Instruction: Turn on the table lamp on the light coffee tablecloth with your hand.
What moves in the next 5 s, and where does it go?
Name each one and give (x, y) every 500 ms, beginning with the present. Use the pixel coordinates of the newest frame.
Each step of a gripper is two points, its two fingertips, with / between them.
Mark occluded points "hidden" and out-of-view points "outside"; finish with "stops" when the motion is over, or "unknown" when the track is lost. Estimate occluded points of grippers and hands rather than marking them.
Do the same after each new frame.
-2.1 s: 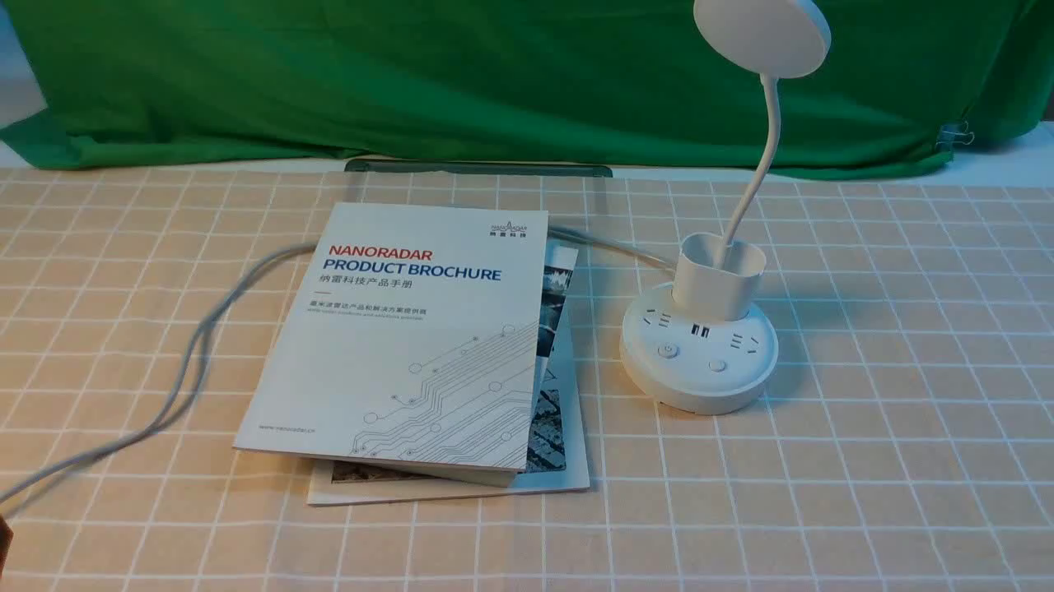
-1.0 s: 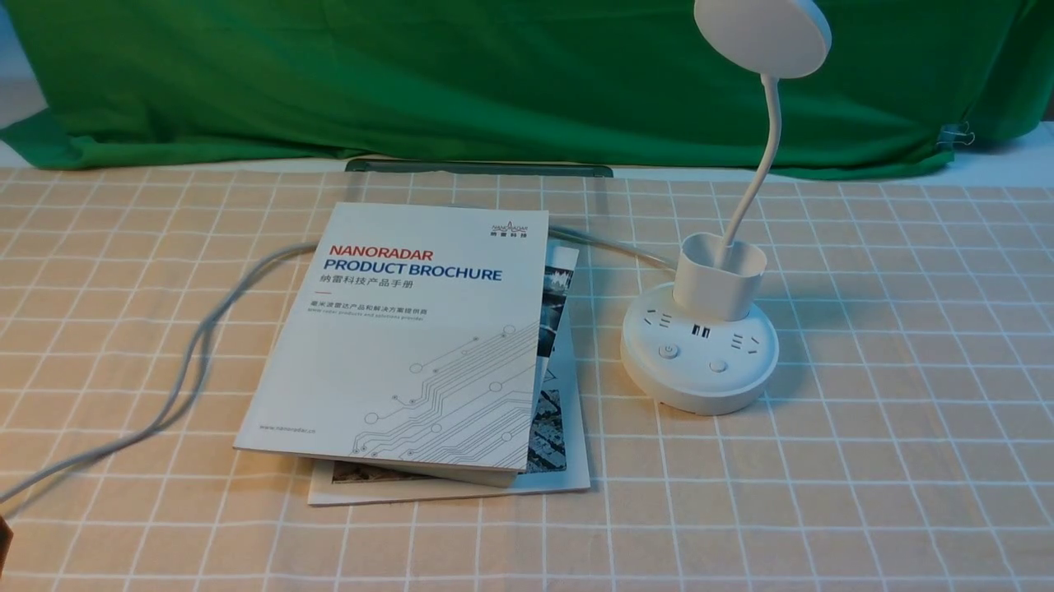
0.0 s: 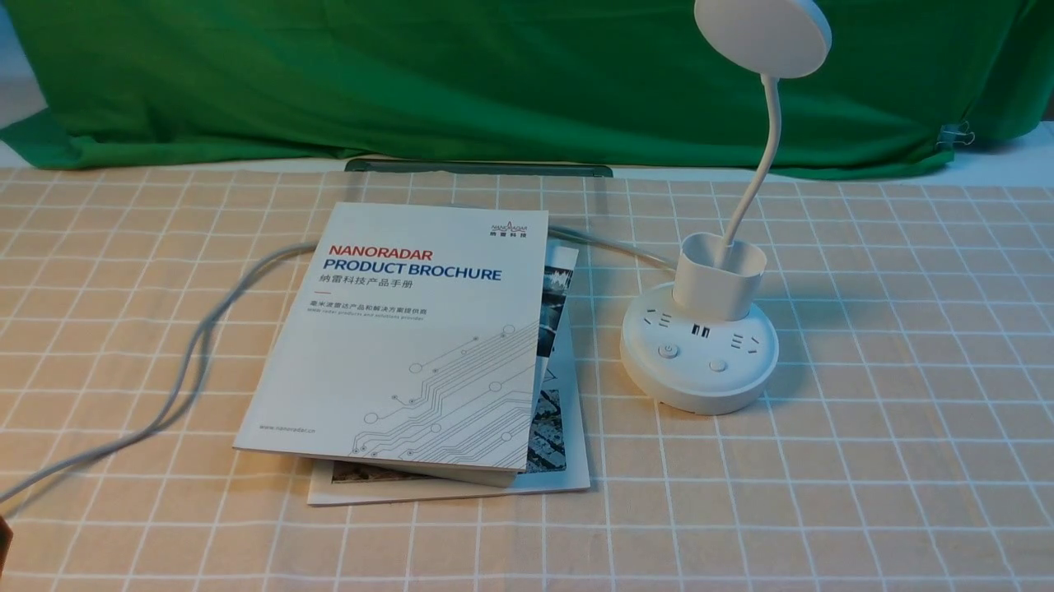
robot's right gripper: outside outside outside (1045, 239)/(1050, 237) (763, 330)/(766, 328) (732, 335)/(735, 333) (723, 329)/(725, 327) (721, 350)/(724, 349) (724, 361)/(727, 359) stops

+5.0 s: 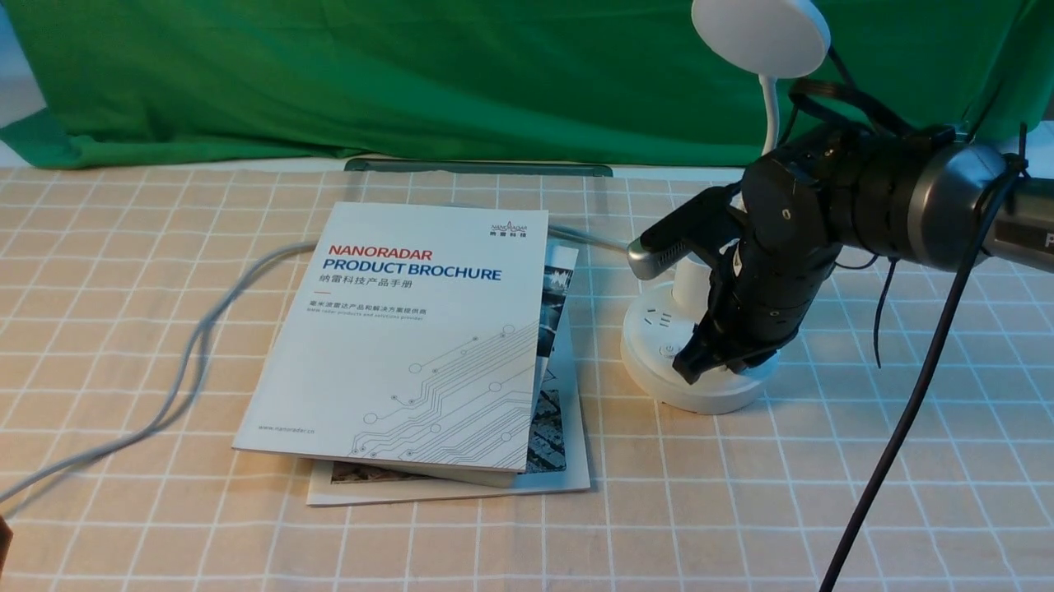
robot's right gripper: (726, 362)/(729, 360) (714, 329)/(717, 327) (714, 351)/(717, 349) (719, 342)/(721, 340) (721, 364)/(723, 361) (729, 341)/(732, 339) (728, 350)/(731, 348) (713, 344)/(716, 341) (718, 340)/(721, 338) (723, 349)/(726, 347) (725, 351)/(728, 349)

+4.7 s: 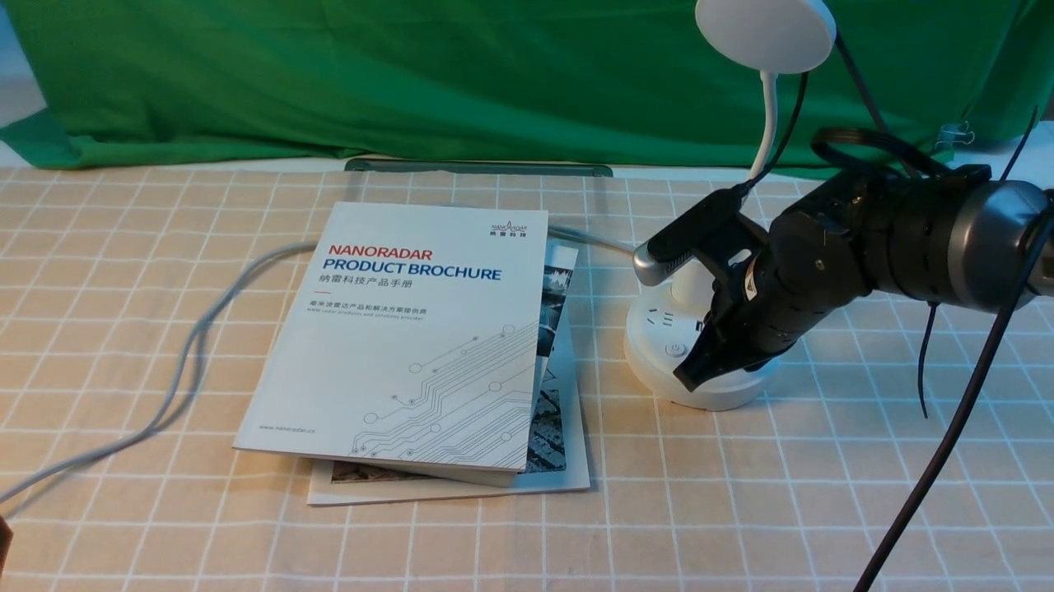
robot's right gripper: (723, 353)/(726, 351) (728, 347)/(730, 344) (736, 336)/(738, 334) (908, 287)/(913, 284) outside outside outside outside stops

